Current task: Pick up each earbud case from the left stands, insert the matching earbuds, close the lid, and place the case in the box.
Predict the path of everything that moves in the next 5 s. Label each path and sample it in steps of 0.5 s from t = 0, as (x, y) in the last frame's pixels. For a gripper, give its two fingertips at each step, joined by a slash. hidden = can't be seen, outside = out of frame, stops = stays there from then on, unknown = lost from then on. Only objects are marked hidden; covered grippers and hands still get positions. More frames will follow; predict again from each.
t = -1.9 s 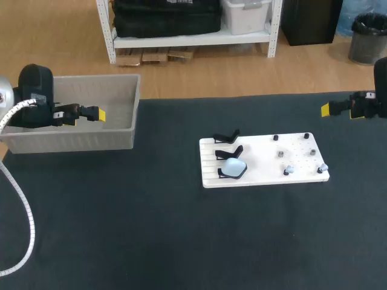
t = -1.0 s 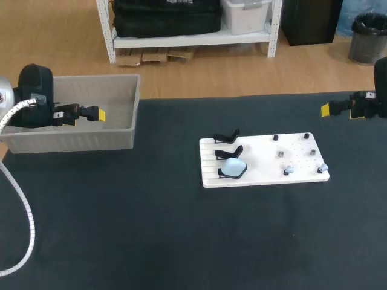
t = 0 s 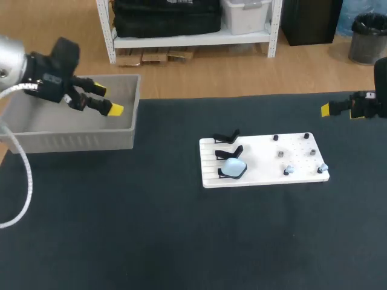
light blue earbud case: (233, 168) (233, 168) (233, 168) (233, 168) (233, 168) (233, 168) (233, 168) (233, 168) (234, 168) (234, 166) (233, 156)
robot's left gripper: (107, 93)/(120, 110) (141, 113)/(145, 134) (170, 132)/(171, 158) (194, 142)/(194, 168) (213, 153)/(212, 173) (221, 160)/(221, 174) (228, 159)/(229, 176) (231, 161)/(232, 174) (231, 163)/(232, 176) (232, 166)/(232, 173) (231, 158)/(232, 164)

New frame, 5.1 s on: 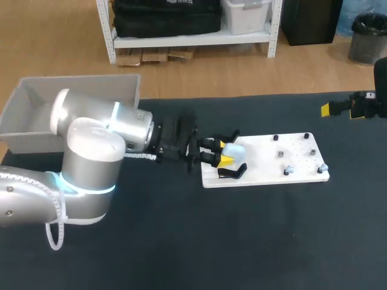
light blue earbud case: (233, 154) (233, 143) (233, 141) (238, 141) (244, 141) (251, 141) stops
robot's left gripper: (232, 153)/(232, 160) (233, 140)/(233, 148) (233, 141)/(233, 148) (239, 143)/(239, 150) (248, 141)/(248, 149) (251, 140)/(252, 148) stops
robot's right gripper: (324, 114)/(351, 117) (324, 114)/(351, 117) (324, 114)/(351, 117) (324, 114)/(351, 117) (324, 114)/(351, 117) (319, 121)/(345, 121) (307, 144)/(332, 137) (290, 153)/(315, 146) (267, 159)/(294, 151) (257, 153)/(284, 148) (255, 149)/(282, 146)

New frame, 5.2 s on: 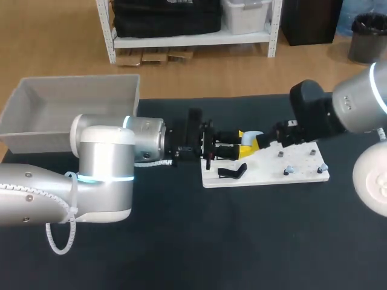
robot's right gripper: (255, 149)/(282, 146) (256, 147)/(283, 144) (256, 144)/(283, 141) (256, 143)/(283, 139) (257, 148)/(284, 144) (256, 148)/(284, 145) (256, 146)/(283, 143) (256, 139)/(283, 135) (281, 122)/(310, 115) (310, 147)/(344, 137) (315, 157)/(341, 148)

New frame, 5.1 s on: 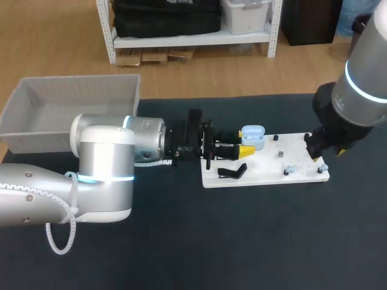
robot's right gripper: (316, 159)/(335, 153) (314, 165)/(337, 158) (313, 166)/(336, 158) (318, 170)/(334, 165) (318, 172)/(332, 168) (320, 173)/(331, 169) (322, 173)/(329, 170) (323, 173)/(329, 171) (323, 173)/(328, 171) (322, 168)/(328, 165) (325, 160)/(331, 157)

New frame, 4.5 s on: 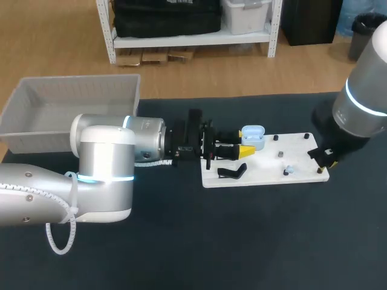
light blue earbud: hidden hidden hidden hidden (293, 130) (291, 130) (284, 128) (264, 127) (252, 130) stops
robot's right gripper: (322, 168)/(328, 165) (325, 160)/(331, 157) (313, 148)/(319, 145) (311, 148)/(318, 145) (298, 136)/(306, 136) (285, 134)/(293, 134) (281, 130)/(289, 131) (261, 132)/(269, 134) (252, 134)/(259, 136) stops

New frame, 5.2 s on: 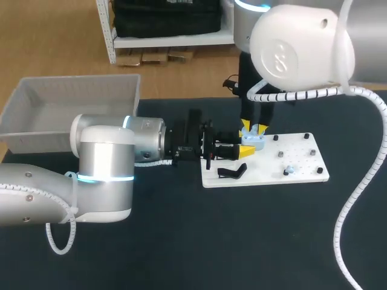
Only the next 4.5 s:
light blue earbud: (255, 129) (256, 130) (257, 130) (257, 131) (258, 131) (258, 132) (258, 133) (258, 134) stops
robot's right gripper: (254, 132)/(261, 134) (255, 133)/(262, 135) (256, 133)/(263, 135) (256, 134)/(263, 136) (257, 134)/(264, 136) (257, 136)/(264, 138) (256, 139)/(263, 141) (253, 135)/(262, 138) (266, 128)/(273, 130) (290, 139)/(303, 145)

